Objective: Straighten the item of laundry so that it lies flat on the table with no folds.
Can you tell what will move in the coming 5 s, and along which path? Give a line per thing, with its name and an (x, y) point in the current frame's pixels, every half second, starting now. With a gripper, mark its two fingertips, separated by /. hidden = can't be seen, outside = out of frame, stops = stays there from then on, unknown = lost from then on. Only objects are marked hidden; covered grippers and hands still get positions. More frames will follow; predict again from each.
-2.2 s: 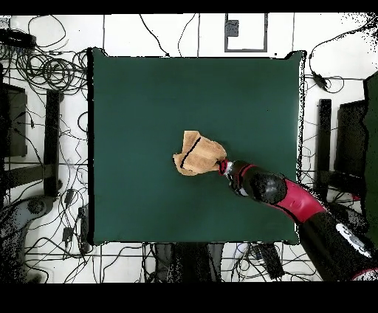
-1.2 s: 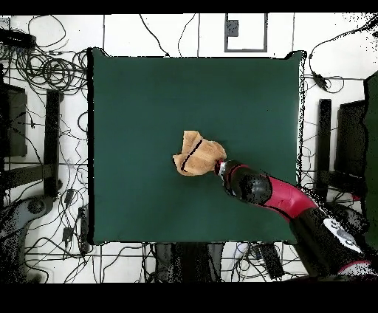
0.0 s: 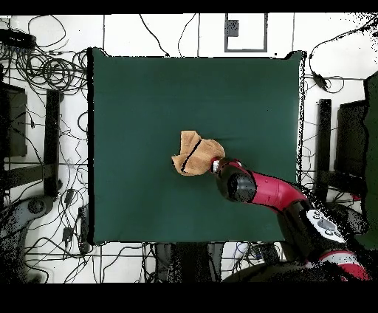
orange towel: (197, 154) (197, 153) (192, 150) (186, 146) stops
gripper: (216, 159)/(227, 159) (216, 157)/(227, 159) (211, 153)/(221, 156) (206, 145)/(217, 149) (207, 144)/(217, 147) (206, 143)/(217, 146) (206, 142)/(217, 144) stops

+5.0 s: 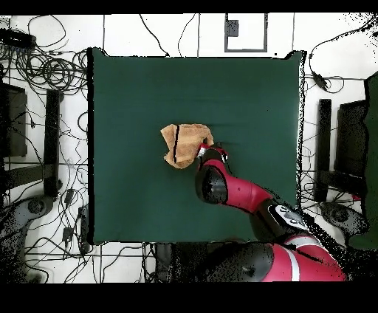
orange towel: (186, 144) (187, 144) (188, 144) (188, 144) (189, 144) (195, 144) (203, 141) (208, 140) (215, 140) (219, 140) (220, 141)
gripper: (207, 139)/(217, 143) (208, 139)/(217, 142) (213, 140)/(213, 140) (213, 140)/(214, 141) (215, 143)/(215, 143) (223, 140)/(224, 140) (231, 137)/(231, 137) (236, 135)/(237, 135) (244, 138)/(245, 138) (250, 140)/(250, 141) (249, 145)/(250, 145)

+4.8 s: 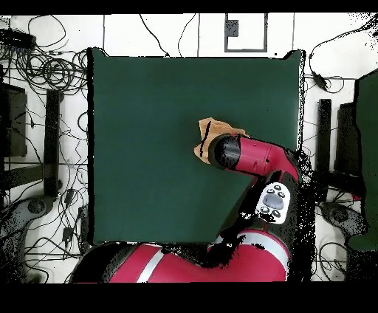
orange towel: (220, 141) (220, 141) (217, 142) (213, 146) (213, 146) (213, 146) (212, 147) (211, 148) stops
gripper: (250, 145)/(250, 145) (248, 144)/(249, 145) (244, 147)/(245, 147) (235, 158)/(236, 158) (236, 160)/(237, 160) (236, 159)/(236, 159) (233, 162)/(234, 162) (229, 167)/(229, 167) (229, 168)/(229, 168) (228, 169)/(228, 169) (225, 172)/(225, 172)

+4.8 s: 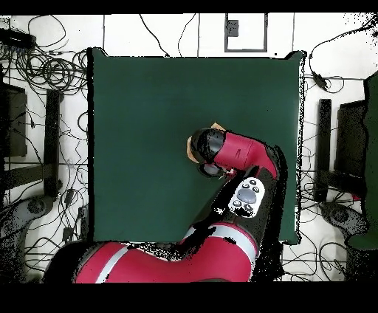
orange towel: (210, 149) (209, 151) (205, 157) (201, 157) (198, 158) (196, 157) (195, 157) (192, 157) (187, 154) (185, 152) (182, 151)
gripper: (226, 171)/(226, 171) (222, 175)/(222, 176) (215, 181)/(216, 181) (206, 180)/(206, 180) (199, 184)/(200, 184) (194, 180)/(194, 180) (191, 182)/(192, 182) (185, 179)/(185, 180) (176, 172)/(176, 172) (173, 171)/(173, 172) (169, 168)/(169, 169)

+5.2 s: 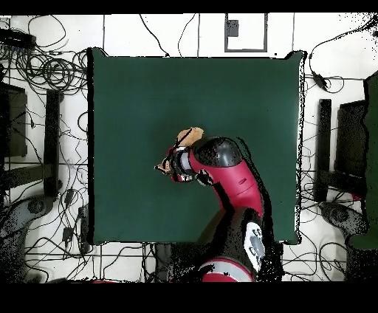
orange towel: (181, 151) (177, 152) (177, 156) (179, 158) (181, 159) (181, 159) (180, 161) (179, 163) (177, 164) (181, 161) (184, 156)
gripper: (169, 168)/(169, 169) (165, 177)/(165, 178) (174, 191)/(174, 192) (183, 189)/(183, 190) (190, 191)/(190, 191) (190, 194)/(190, 194) (189, 196)/(189, 197) (185, 199)/(185, 199) (186, 200)/(186, 200) (204, 181)/(205, 181) (205, 170)/(206, 170)

